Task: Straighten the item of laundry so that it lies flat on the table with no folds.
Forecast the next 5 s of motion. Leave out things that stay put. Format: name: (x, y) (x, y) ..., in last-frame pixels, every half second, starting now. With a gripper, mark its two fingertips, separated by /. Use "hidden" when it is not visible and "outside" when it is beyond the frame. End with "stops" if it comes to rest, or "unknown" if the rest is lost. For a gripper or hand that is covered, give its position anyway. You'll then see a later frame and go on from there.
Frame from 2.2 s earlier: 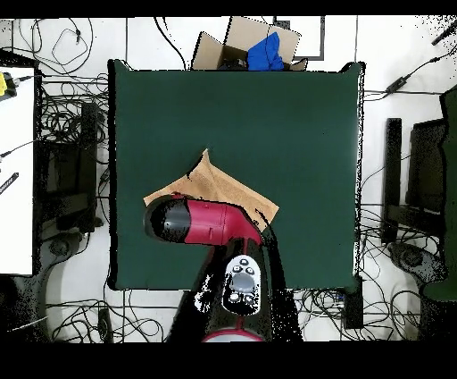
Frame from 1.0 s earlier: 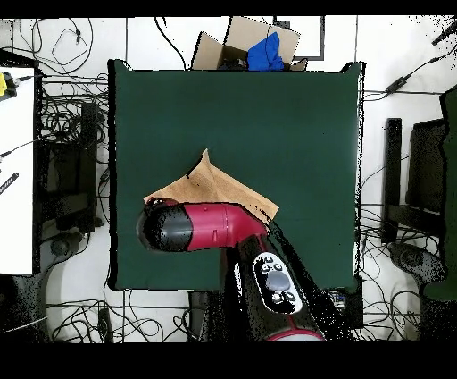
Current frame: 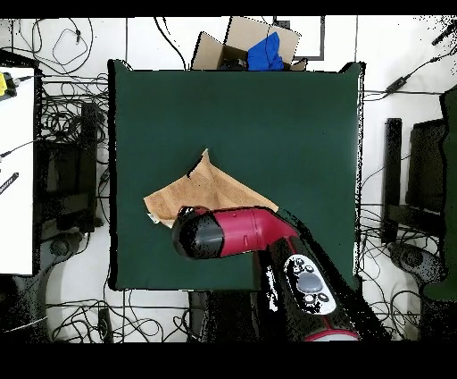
gripper: (195, 213)/(210, 217) (210, 217)/(224, 221) (216, 224)/(230, 227) (212, 228)/(226, 230) (210, 230)/(223, 232) (215, 228)/(228, 230) (217, 221)/(230, 224) (217, 217)/(230, 219) (220, 216)/(233, 218) (227, 217)/(240, 220) (228, 222)/(241, 224)

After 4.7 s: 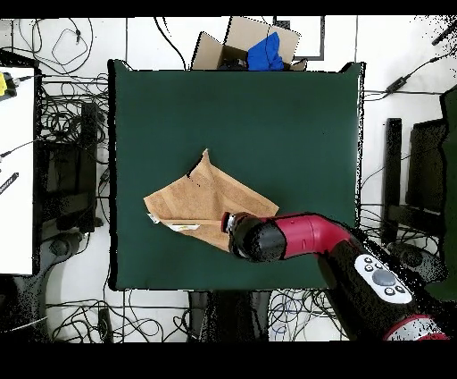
tan towel: (213, 207) (213, 207) (213, 207) (213, 207) (213, 207) (213, 207) (213, 207) (213, 207) (212, 209) (211, 212) (209, 216)
gripper: (228, 218)/(242, 221) (227, 223)/(240, 225) (223, 227)/(236, 229) (218, 230)/(231, 231) (215, 231)/(228, 232) (216, 231)/(218, 232) (216, 231)/(216, 231) (215, 232)/(215, 232) (211, 242)/(211, 242) (209, 254)/(209, 254) (207, 261)/(207, 261)

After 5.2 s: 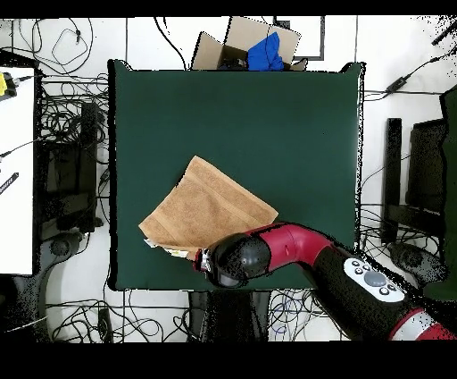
tan towel: (208, 217) (208, 217) (210, 221) (210, 223) stops
gripper: (207, 262)/(207, 262) (208, 263)/(208, 263) (219, 268)/(219, 268) (217, 267)/(217, 267) (216, 264)/(216, 264) (215, 267)/(215, 267) (210, 266)/(219, 262) (211, 266)/(222, 261) (213, 266)/(225, 262) (225, 281)/(238, 278) (237, 292)/(251, 290)

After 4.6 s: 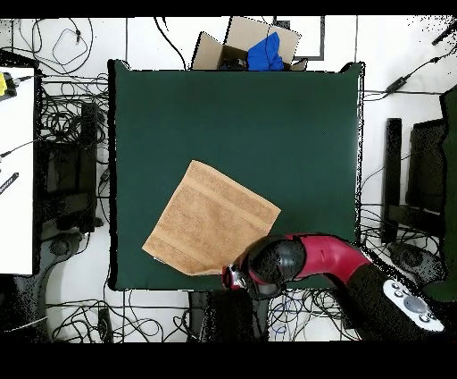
gripper: (227, 284)/(241, 281) (237, 292)/(251, 290) (227, 277)/(241, 274) (203, 261)/(217, 257) (206, 269)/(219, 266) (219, 276)/(232, 274) (223, 276)/(236, 274) (223, 276)/(236, 274) (214, 274)/(226, 272) (207, 276)/(219, 274) (205, 279)/(218, 277)

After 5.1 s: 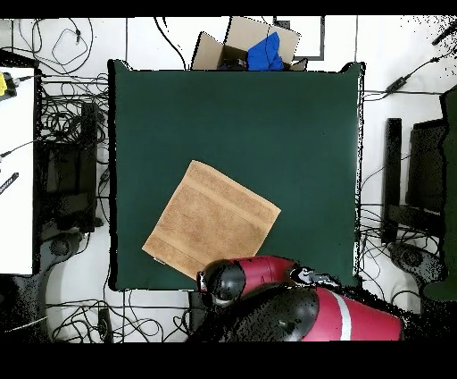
gripper: (205, 279)/(218, 277) (206, 279)/(219, 277) (207, 279)/(220, 277) (208, 279)/(220, 277) (207, 279)/(220, 277) (213, 275)/(226, 273) (219, 276)/(232, 275) (215, 282)/(227, 281) (210, 288)/(222, 287) (209, 288)/(221, 287) (210, 285)/(223, 282)

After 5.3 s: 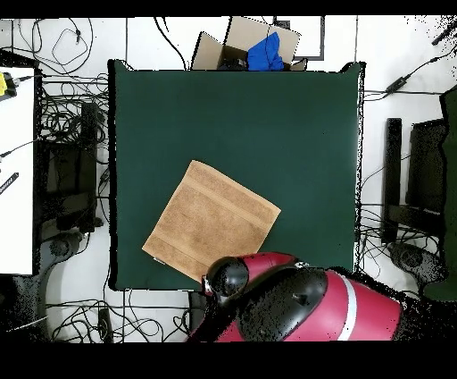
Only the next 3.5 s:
gripper: (210, 284)/(222, 282) (209, 284)/(222, 281) (209, 284)/(222, 281) (210, 283)/(222, 280) (215, 266)/(227, 264) (218, 248)/(232, 246) (231, 236)/(246, 235) (239, 233)/(254, 233)

